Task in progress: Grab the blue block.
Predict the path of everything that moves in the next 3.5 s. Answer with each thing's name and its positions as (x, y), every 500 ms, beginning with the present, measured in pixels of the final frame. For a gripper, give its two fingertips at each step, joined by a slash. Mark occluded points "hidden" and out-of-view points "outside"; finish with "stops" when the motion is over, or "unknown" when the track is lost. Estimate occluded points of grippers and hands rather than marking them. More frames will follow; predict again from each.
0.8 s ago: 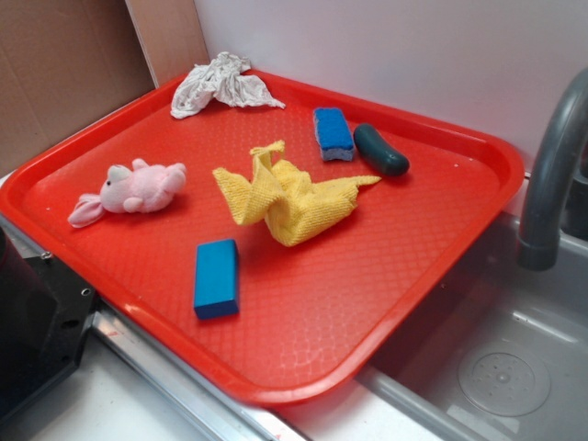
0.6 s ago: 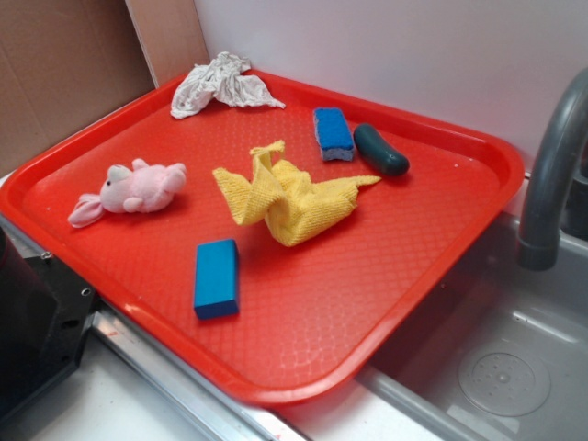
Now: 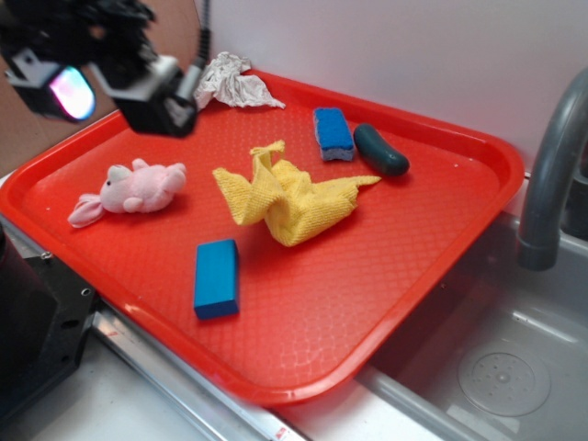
blue rectangular block: (216, 278) (216, 278) (218, 278) (214, 278) (166, 179) (82, 67) (22, 3) (23, 4)
robot's right gripper: (83, 114)/(160, 124) (157, 218)/(231, 229) (192, 280)/(264, 287) (202, 293)/(261, 300) (172, 226)/(216, 243) (59, 32)/(84, 50) outside/(57, 4) outside/(60, 11)

